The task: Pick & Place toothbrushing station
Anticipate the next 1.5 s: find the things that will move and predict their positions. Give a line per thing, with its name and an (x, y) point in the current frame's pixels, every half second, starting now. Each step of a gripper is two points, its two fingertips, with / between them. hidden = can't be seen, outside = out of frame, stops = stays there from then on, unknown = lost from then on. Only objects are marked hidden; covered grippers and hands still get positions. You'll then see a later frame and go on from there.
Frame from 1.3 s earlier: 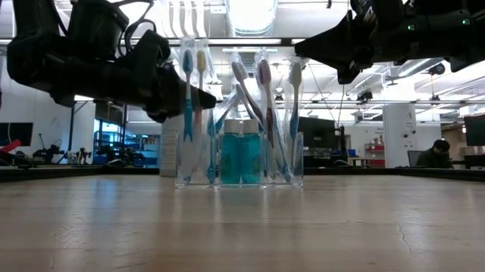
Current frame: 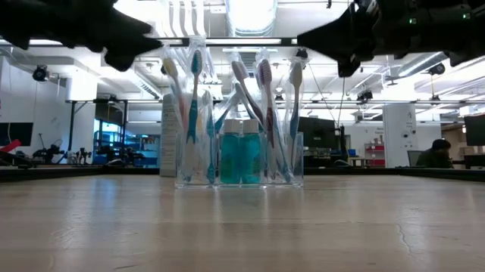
robot's left gripper: (162, 45)/(154, 31) (123, 33)/(123, 32) (125, 65)/(125, 65) (124, 80)/(124, 80)
robot's right gripper: (296, 42)/(296, 43) (323, 19)/(323, 19) (343, 28)/(342, 29) (356, 42)/(356, 43)

